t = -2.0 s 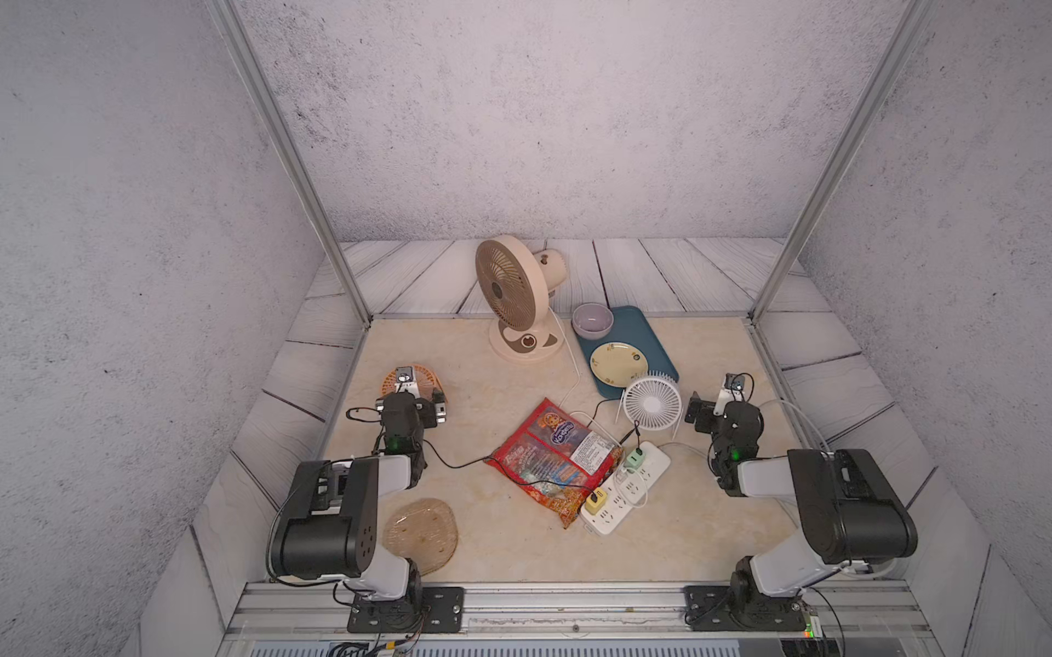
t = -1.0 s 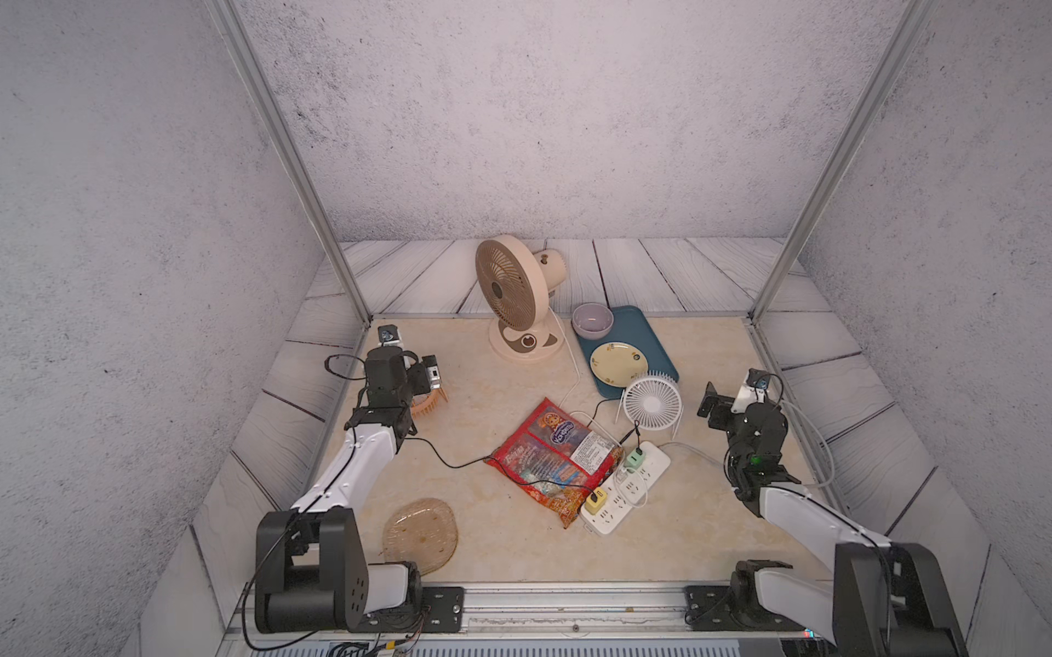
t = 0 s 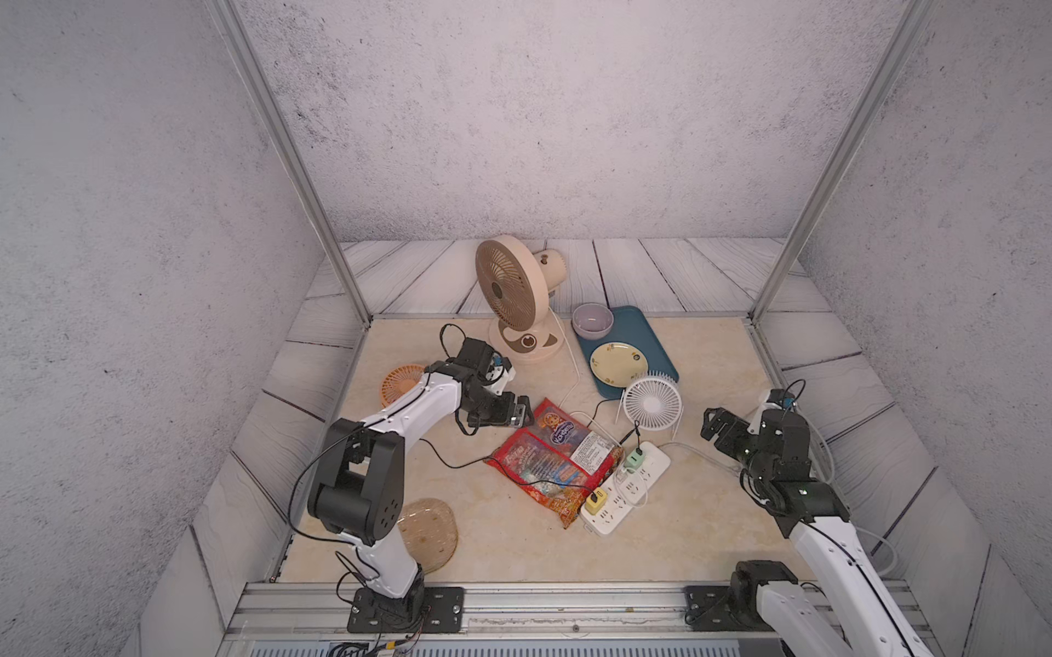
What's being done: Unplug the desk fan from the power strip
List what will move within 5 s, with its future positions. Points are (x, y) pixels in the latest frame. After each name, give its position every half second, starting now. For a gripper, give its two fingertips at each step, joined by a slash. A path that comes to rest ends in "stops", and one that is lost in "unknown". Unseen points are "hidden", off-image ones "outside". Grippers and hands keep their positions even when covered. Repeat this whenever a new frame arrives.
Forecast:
red snack bag: (556, 462) (556, 461) (557, 460) (522, 428) (479, 389) (473, 351) (465, 338) (451, 341) stops
robot's left gripper: (499, 422)/(532, 422) (507, 436)/(536, 436) (526, 437)/(526, 437) (523, 400)/(523, 400) (473, 348)/(473, 348) (461, 313)/(462, 312) (453, 293)/(457, 287) (424, 304)/(452, 281) (423, 291)/(459, 269) (546, 391)/(584, 403) (591, 457)/(622, 492)
robot's right gripper: (708, 411)/(746, 433) (709, 411)/(746, 432) (709, 410)/(747, 430) (714, 404)/(753, 425) (715, 397)/(755, 418) (718, 392)/(758, 413) (718, 388)/(760, 407) (695, 390)/(734, 405) (673, 397)/(708, 405) (675, 434)/(711, 453) (659, 455)/(691, 482)

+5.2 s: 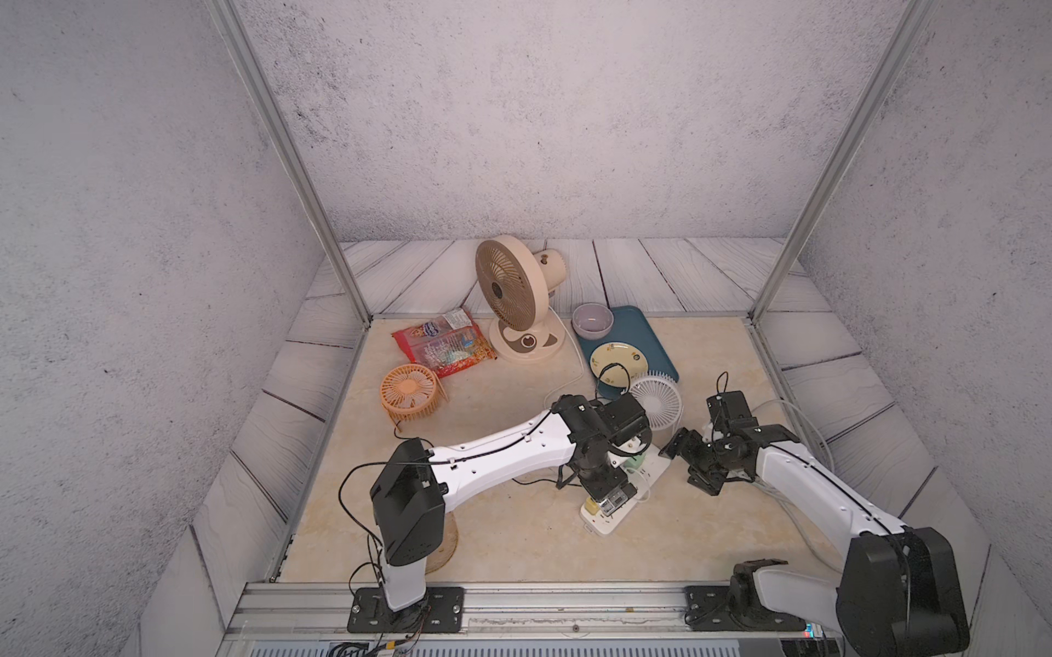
white power strip: (625, 488) (625, 488) (625, 488) (624, 488) (621, 487) (613, 482) (605, 477) (599, 473) (591, 470) (584, 465) (582, 466)
yellow plug adapter: (597, 499) (597, 499) (597, 499) (596, 499) (594, 499) (587, 495) (581, 491) (576, 489) (569, 484) (564, 478) hidden
robot's left gripper: (587, 470)/(617, 506) (585, 478)/(607, 504) (590, 487)/(605, 505) (592, 494)/(602, 505) (591, 492)/(600, 502) (588, 487)/(598, 497) (583, 481)/(593, 491) (574, 481)/(585, 490) (568, 480)/(579, 488) (578, 456)/(590, 464) (556, 434)/(569, 440)
robot's right gripper: (660, 453)/(687, 479) (659, 453)/(678, 475) (655, 460)/(668, 478) (651, 469)/(663, 484) (644, 469)/(653, 482) (637, 467)/(644, 477) (627, 462)/(635, 471) (616, 459)/(625, 467) (610, 457)/(619, 465) (602, 458)/(611, 466) (614, 467)/(636, 480)

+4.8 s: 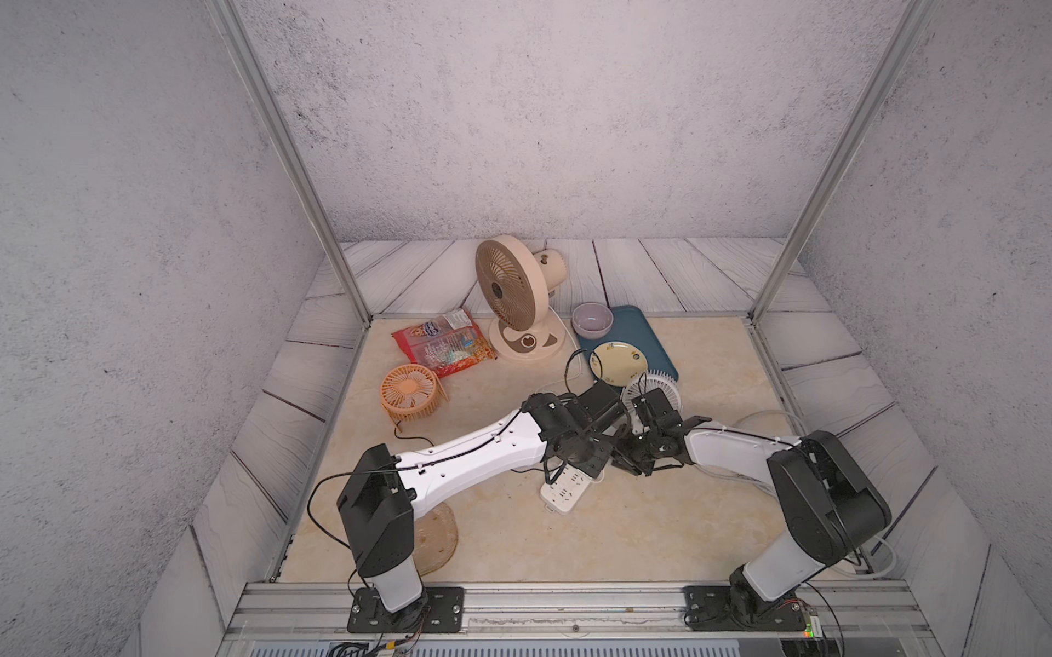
yellow plug adapter: hidden hidden (434, 414) (428, 439) (432, 442) (432, 442) (432, 442) hidden hidden hidden hidden
robot's left gripper: (583, 451)/(595, 459) (487, 410)/(500, 410) (431, 410)/(442, 405) (409, 420)/(443, 403) (486, 397)/(519, 392) (547, 439)/(577, 443) (567, 443)/(586, 451) (573, 434)/(590, 443) (567, 437)/(583, 446) (566, 452)/(578, 460) (576, 447)/(586, 455)
robot's right gripper: (602, 457)/(614, 466) (643, 459)/(673, 479) (658, 456)/(689, 477) (657, 442)/(687, 462) (647, 443)/(678, 460) (642, 443)/(671, 460) (636, 452)/(664, 469) (630, 453)/(657, 471) (628, 452)/(654, 470) (621, 447)/(646, 465) (616, 443)/(639, 462)

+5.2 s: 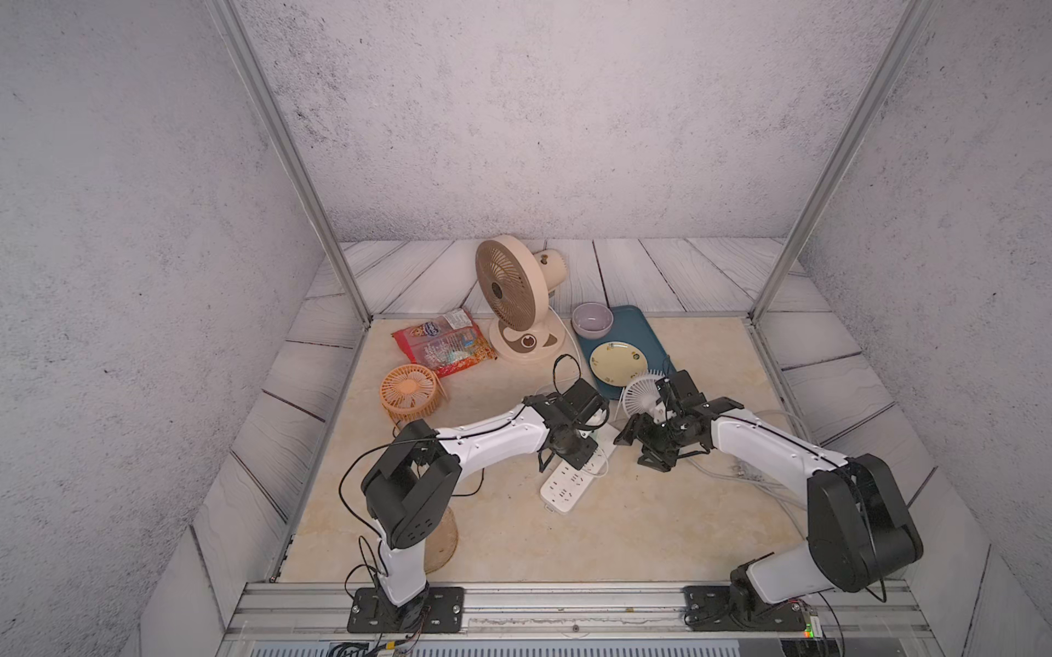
robot's left gripper: (577, 449)/(583, 454) (579, 450)/(583, 452) (584, 458)/(588, 461) (577, 465)/(581, 467) (585, 446)/(589, 448) (523, 403)/(527, 404) (474, 334)/(478, 333) (482, 325)/(486, 324) (466, 347)/(500, 335) (504, 387)/(533, 382) (549, 439)/(577, 448)
robot's right gripper: (614, 442)/(637, 461) (602, 444)/(622, 461) (595, 462)/(610, 477) (590, 473)/(603, 485) (586, 477)/(600, 489) (603, 462)/(626, 478) (655, 451)/(685, 472) (666, 460)/(696, 482) (656, 457)/(685, 478) (619, 436)/(649, 452) (602, 456)/(625, 472)

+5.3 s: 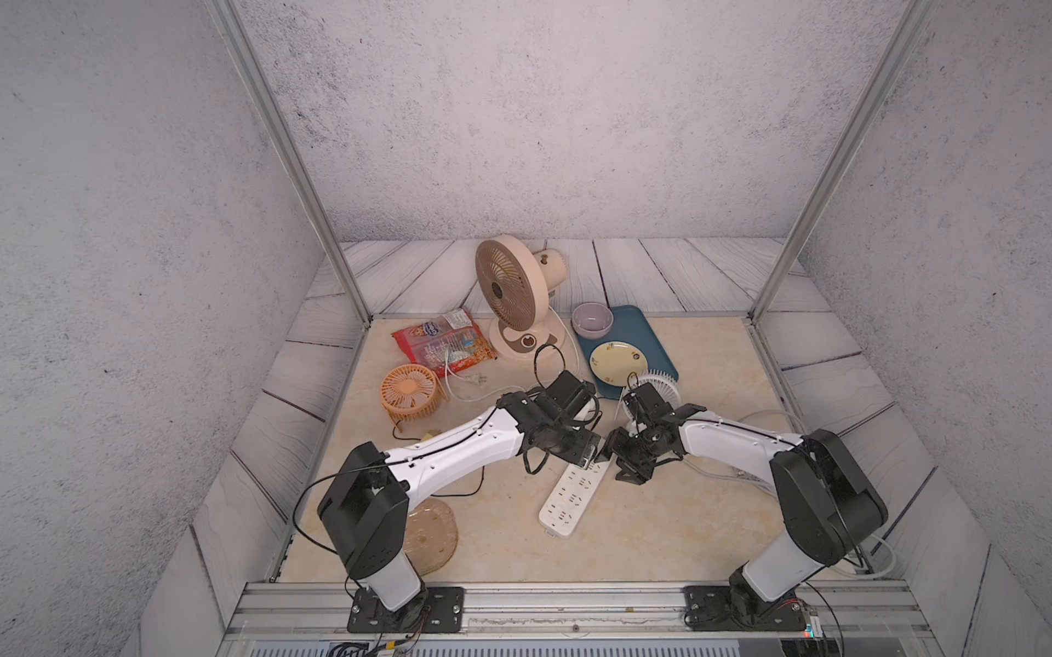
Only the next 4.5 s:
green plug adapter: (582, 457) hidden hidden hidden hidden hidden hidden (580, 381) (579, 406) (575, 406)
robot's left gripper: (566, 441)/(594, 454) (567, 444)/(592, 456) (572, 451)/(589, 460) (576, 453)/(587, 459) (574, 452)/(585, 459) (583, 436)/(594, 444) (547, 377)/(559, 380) (575, 376)/(586, 377) (555, 381)/(591, 383) (402, 373)/(448, 360)
robot's right gripper: (595, 460)/(615, 477) (591, 461)/(609, 477) (589, 463)/(606, 478) (590, 463)/(605, 477) (589, 466)/(602, 479) (588, 467)/(601, 479) (606, 436)/(627, 452) (661, 441)/(683, 461) (684, 435)/(712, 461) (703, 417)/(740, 428)

